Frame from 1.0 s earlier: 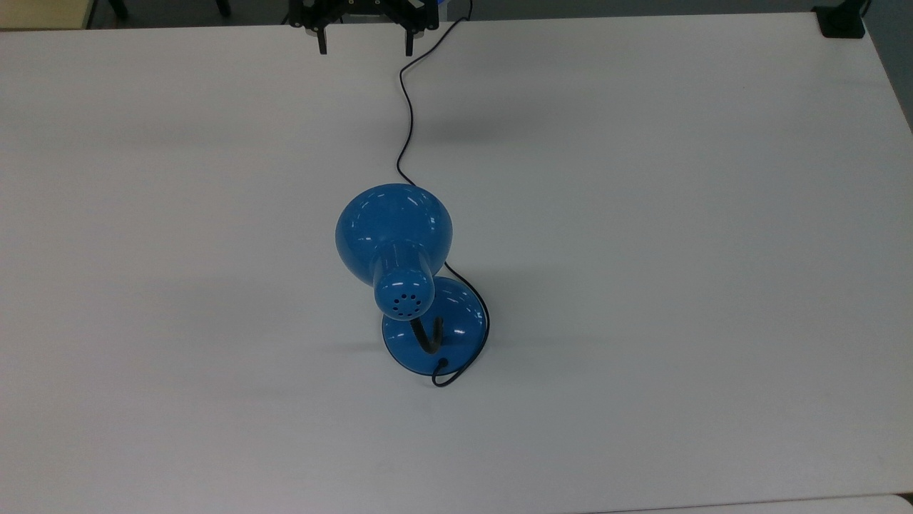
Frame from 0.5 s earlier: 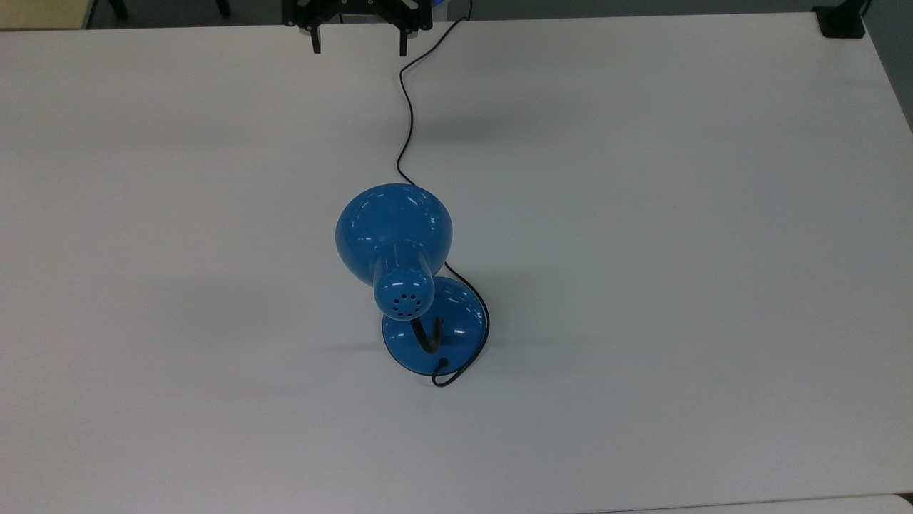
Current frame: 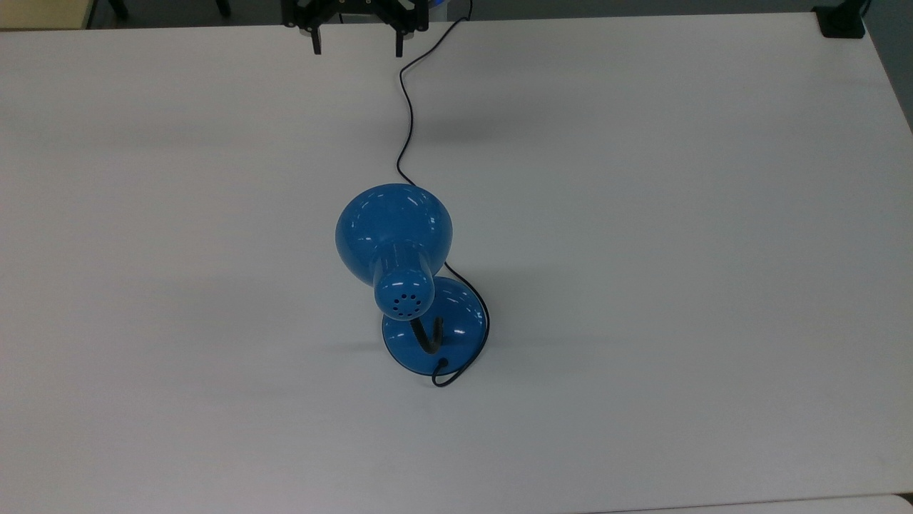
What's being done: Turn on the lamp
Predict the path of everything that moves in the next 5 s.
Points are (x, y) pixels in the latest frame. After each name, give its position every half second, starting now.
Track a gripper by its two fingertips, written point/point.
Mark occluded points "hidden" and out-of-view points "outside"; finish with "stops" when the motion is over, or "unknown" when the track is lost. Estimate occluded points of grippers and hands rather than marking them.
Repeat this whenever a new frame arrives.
gripper: (325, 58)/(396, 58) (366, 78)/(367, 78) (408, 179)/(408, 179) (437, 248)/(438, 248) (439, 286)/(440, 285) (437, 296)/(438, 296) (437, 299)/(437, 299) (436, 303)/(436, 303) (422, 184)/(423, 184) (368, 93)/(386, 93) (316, 66)/(390, 68)

